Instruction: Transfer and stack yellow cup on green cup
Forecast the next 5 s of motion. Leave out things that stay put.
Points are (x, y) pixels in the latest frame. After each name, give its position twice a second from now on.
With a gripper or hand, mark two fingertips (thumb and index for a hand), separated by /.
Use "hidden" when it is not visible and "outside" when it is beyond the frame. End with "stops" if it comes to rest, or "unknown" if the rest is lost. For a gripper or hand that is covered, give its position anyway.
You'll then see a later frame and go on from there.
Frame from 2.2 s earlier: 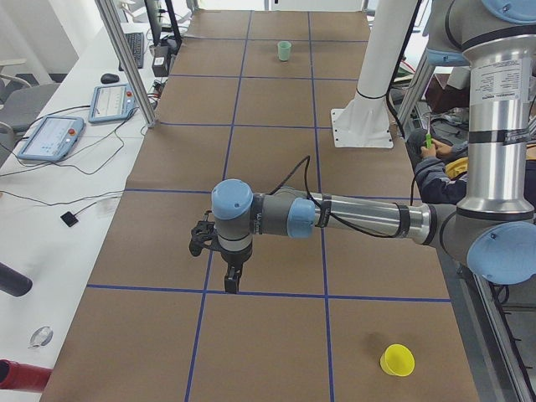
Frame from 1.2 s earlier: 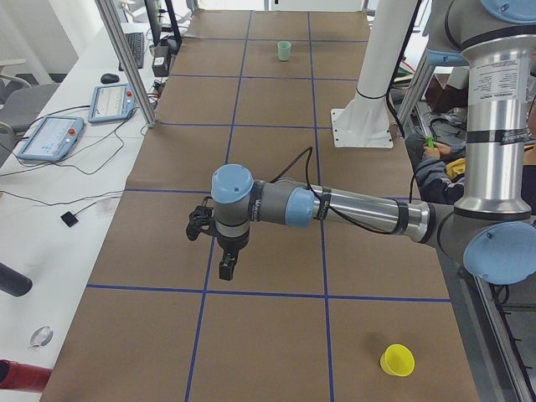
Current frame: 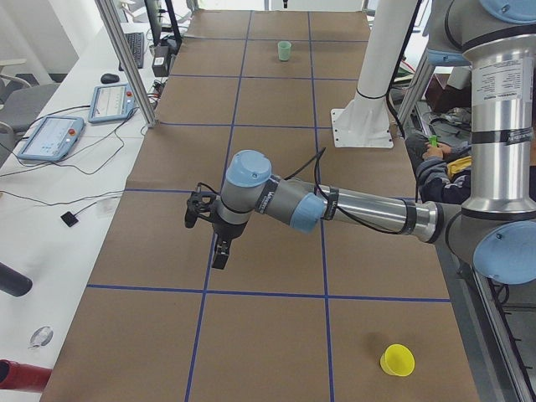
robot's left gripper: (215, 267)/(220, 239) (223, 298)/(211, 271) (242, 322)/(217, 302) (292, 343)/(258, 337) (337, 335)/(304, 343) (364, 316)/(337, 334) (378, 318)/(358, 340) (385, 326)/(367, 350) (390, 340)/(373, 366) (394, 340)/(379, 367) (400, 341)/(386, 368)

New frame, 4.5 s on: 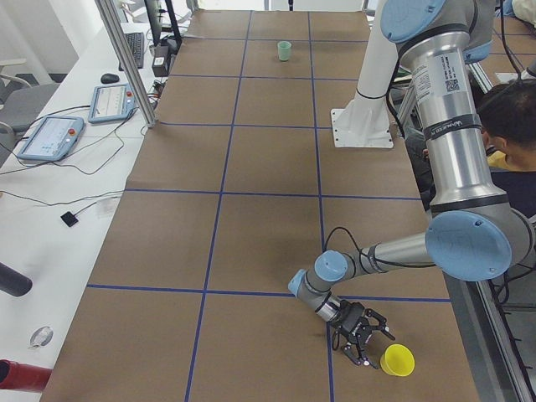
yellow cup: (397, 360) (397, 360) (398, 362) (399, 365) (401, 367) (418, 381) (399, 387) (339, 383) (279, 378) (225, 325) (172, 255)
robot's left gripper: (395, 340)/(379, 366) (400, 341)/(386, 369) (405, 350)/(392, 379) (408, 355)/(395, 383) (410, 361)/(400, 382) (432, 381)/outside (439, 394)/outside outside outside/(276, 395) (222, 355)/(207, 336) (168, 285)/(162, 264)

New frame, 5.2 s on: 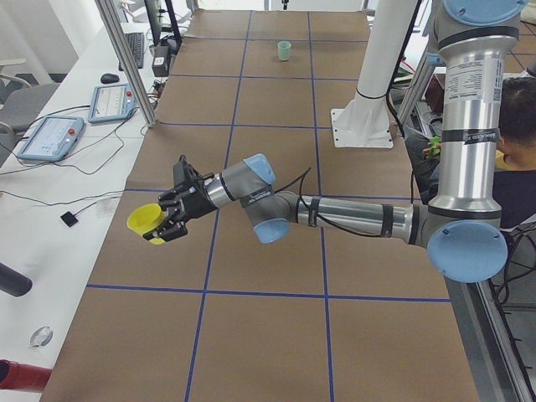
yellow cup: (147, 222) (181, 157) (215, 93) (239, 75) (249, 76) (254, 80) (257, 87) (261, 93) stops
hand on the left: outside outside (473, 127)/(476, 122) (475, 126)/(475, 120) (475, 126)/(475, 119) (475, 127)/(475, 120) (480, 130)/(482, 122) (483, 132)/(486, 124) (469, 126)/(473, 119) (452, 132)/(457, 129) (436, 139)/(441, 139)
bystander's hand in white sleeve: outside outside outside (530, 42)/(519, 44) (529, 42)/(519, 45) (528, 42)/(518, 45) outside outside outside outside (528, 27)/(519, 31)
robot's left gripper: (145, 239)/(146, 219) (150, 149)/(160, 136) (203, 91)/(215, 82) (237, 75)/(251, 70) (244, 78)/(258, 73) (247, 79)/(261, 77) (252, 83)/(267, 84) (254, 92)/(269, 92) stops
robot's right gripper: (286, 11)/(284, 5) (280, 9)/(276, 3) (272, 6)/(266, 1) (254, 6)/(248, 4) (241, 30)/(238, 30) (242, 42)/(241, 42) (250, 54)/(250, 53) (254, 67)/(254, 65) (258, 76)/(257, 72) (262, 81)/(261, 76) (263, 82)/(262, 78)

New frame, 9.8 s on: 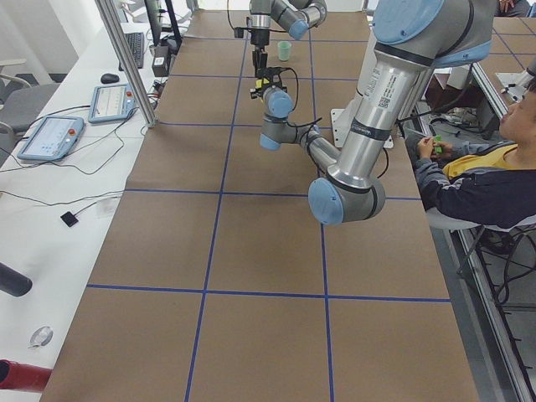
yellow cup: (264, 90) (264, 89) (264, 88) (264, 87) (264, 87) (264, 87) (261, 83) (254, 76) (247, 69) (237, 52) (227, 36)
robot's left gripper: (257, 90)/(272, 87) (257, 87)/(273, 85) (258, 86)/(273, 84) (258, 84)/(273, 83) (258, 84)/(273, 82) (258, 84)/(274, 82) (257, 84)/(275, 82) (256, 85)/(276, 82) (255, 87)/(276, 85) (249, 102)/(268, 96) (224, 147)/(240, 136)
robot's right gripper: (260, 81)/(258, 80) (264, 82)/(260, 81) (266, 82)/(263, 82) (268, 84)/(265, 84) (267, 84)/(266, 84) (268, 82)/(266, 82) (264, 79)/(263, 79) (259, 75)/(259, 75) (245, 64)/(245, 63) (229, 41)/(229, 41) (226, 29)/(226, 28)

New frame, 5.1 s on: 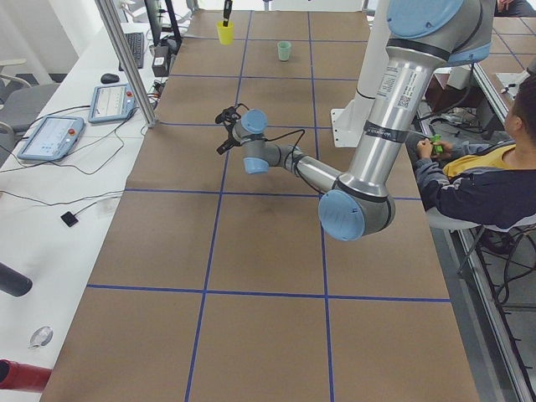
yellow cup: (225, 33) (236, 24) (247, 17) (260, 21) (272, 26) (281, 29) (282, 32) (284, 36) (284, 41) (285, 46) (285, 47)
hand on the left: (427, 142)/(432, 142) outside outside outside outside outside outside outside outside (442, 125)/(446, 121) (427, 139)/(433, 136)
robot's left gripper: (219, 157)/(234, 145) (199, 195)/(215, 182) (195, 254)/(213, 234) (227, 311)/(239, 282) (238, 316)/(248, 286) stops
robot's right gripper: (227, 27)/(227, 27) (234, 21)/(234, 20) (246, 13)/(246, 12) (263, 12)/(263, 12) (277, 18)/(277, 17) (283, 30)/(283, 30) (285, 32)/(285, 31) (283, 32)/(283, 32) (283, 33)/(283, 33) (283, 35)/(283, 35) (280, 38)/(279, 32)

